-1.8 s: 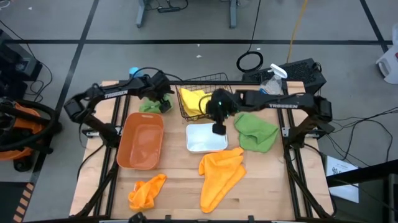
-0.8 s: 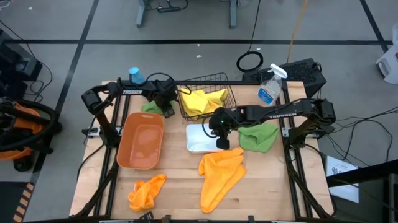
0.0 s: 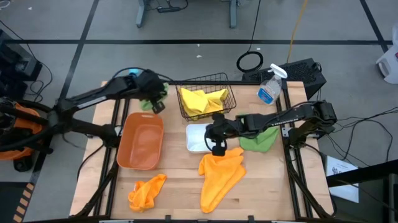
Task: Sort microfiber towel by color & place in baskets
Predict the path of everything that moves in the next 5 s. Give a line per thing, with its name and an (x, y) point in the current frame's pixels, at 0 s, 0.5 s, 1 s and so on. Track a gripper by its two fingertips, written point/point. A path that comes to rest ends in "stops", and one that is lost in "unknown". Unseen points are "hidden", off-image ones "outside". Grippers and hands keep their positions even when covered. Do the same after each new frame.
crumpled green towel: (154, 97) (161, 100) (170, 111) (184, 123) (185, 125) (194, 129) (201, 133) (202, 135) (202, 137) stops
robot's left gripper: (162, 95)/(162, 96) (164, 103)/(165, 104) (172, 116)/(172, 118) (183, 129)/(182, 130) (185, 128)/(184, 131) (176, 121)/(176, 132) (175, 127)/(176, 139) (194, 138)/(194, 150) (199, 141)/(199, 152) (198, 143)/(198, 155) (192, 153)/(191, 166)
robot's right gripper: (205, 137)/(205, 137) (191, 132)/(191, 131) (186, 129)/(188, 117) (183, 134)/(184, 117) (181, 128)/(181, 123) (197, 130)/(197, 130) (205, 133)/(205, 133) (205, 138)/(206, 132) (211, 144)/(213, 134) (203, 143)/(203, 140) (204, 143)/(204, 143)

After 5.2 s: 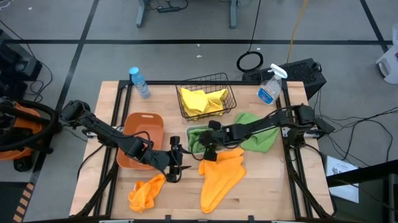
broad green towel: (256, 133) (256, 133) (256, 133) (256, 131) (254, 131) (249, 133) (242, 136) (232, 139) (217, 142) (212, 140) (211, 141)
robot's left gripper: (192, 154)/(191, 167) (190, 157)/(189, 169) (191, 157)/(190, 170) (191, 157)/(190, 170) (191, 157)/(190, 170) (192, 158)/(191, 170) (199, 154)/(198, 167) (205, 140)/(206, 154) (211, 143)/(211, 156) (211, 142)/(212, 155) (211, 140)/(212, 153)
robot's right gripper: (203, 142)/(203, 142) (226, 139)/(227, 135) (252, 142)/(255, 137) (252, 139)/(258, 128) (255, 144)/(262, 133) (254, 141)/(255, 140) (248, 140)/(248, 140) (239, 142)/(239, 142) (222, 146)/(222, 145) (206, 146)/(206, 145) (207, 156)/(210, 143)

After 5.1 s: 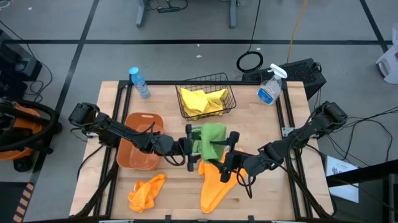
broad green towel: (211, 141) (213, 146) (211, 146) (211, 136) (209, 135) stops
robot's left gripper: (211, 140)/(212, 153) (212, 145)/(211, 158) (202, 148)/(201, 161) (189, 142)/(189, 154) (187, 147)/(187, 159) (187, 149)/(187, 161) (185, 153)/(185, 165) (182, 162)/(181, 175) (175, 173)/(173, 186) (158, 182)/(157, 194) (141, 187)/(143, 198)
robot's right gripper: (207, 158)/(210, 142) (207, 156)/(208, 146) (209, 152)/(209, 151) (211, 139)/(212, 138) (206, 137)/(206, 137) (204, 140)/(206, 136) (215, 144)/(219, 133) (207, 137)/(207, 136) (205, 138)/(205, 138) (209, 135)/(210, 133) (211, 143)/(213, 137)

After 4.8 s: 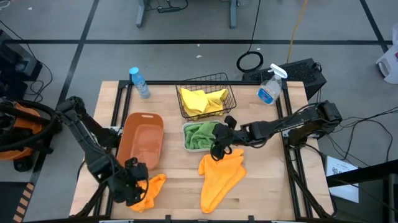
small orange towel: (146, 193) (146, 193) (153, 192) (159, 191) (166, 187) (167, 162) (157, 139) (148, 133) (145, 136) stops
robot's left gripper: (145, 181)/(146, 193) (145, 194)/(148, 207) (147, 189)/(151, 204) (153, 195)/(154, 199) (166, 191)/(166, 193) (167, 164)/(167, 166) (152, 131)/(154, 133) (142, 132)/(143, 133) (144, 135)/(146, 136) (145, 136)/(150, 139) (144, 136)/(153, 144)
robot's right gripper: (210, 138)/(212, 133) (212, 151)/(214, 143) (211, 161)/(213, 153) (213, 168)/(215, 160) (211, 170)/(212, 161) (209, 176)/(208, 166) (208, 176)/(208, 166) (211, 177)/(211, 168) (220, 179)/(220, 170) (224, 184)/(224, 176) (222, 183)/(222, 175)

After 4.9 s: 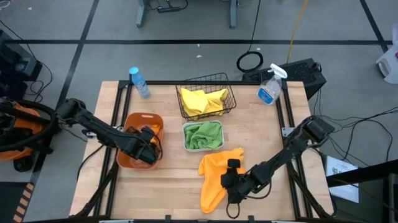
large orange towel: (220, 177) (218, 179) (217, 181) (217, 179) (215, 177) (206, 177) (203, 174) (201, 173) (195, 175) (193, 177) (193, 180)
robot's left gripper: (143, 136)/(152, 143) (152, 137)/(160, 146) (170, 147)/(175, 159) (189, 156)/(193, 170) (197, 163)/(200, 177) (199, 162)/(202, 176) (195, 168)/(196, 182) (199, 176)/(199, 183) (194, 176)/(194, 176) (197, 178)/(197, 179) (197, 178)/(197, 181)
robot's right gripper: (223, 184)/(223, 177) (223, 187)/(223, 174) (222, 183)/(222, 181) (220, 180)/(220, 180) (217, 177)/(217, 177) (209, 173)/(209, 173) (204, 170)/(204, 170) (200, 165)/(200, 165) (200, 178)/(200, 176) (194, 186)/(194, 168) (193, 175)/(193, 174)

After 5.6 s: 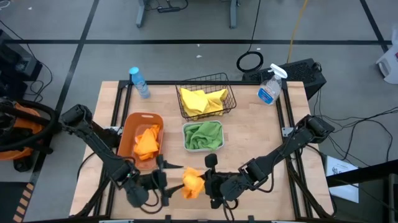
large orange towel: (193, 183) (193, 186) (193, 190) (171, 157) (153, 132) (149, 137) (149, 138) (148, 135) (146, 131) (147, 133) (148, 136)
robot's left gripper: (183, 168)/(186, 185) (195, 177)/(193, 195) (193, 185)/(192, 187) (179, 166)/(179, 168) (144, 130)/(145, 131) (141, 141)/(142, 141) (139, 136)/(142, 140) (137, 133)/(142, 138) (138, 127)/(139, 128) (137, 128)/(139, 130) (143, 136)/(146, 138)
robot's right gripper: (194, 180)/(194, 179) (192, 185)/(192, 184) (192, 186)/(191, 182) (203, 187)/(202, 171) (212, 189)/(210, 173) stops

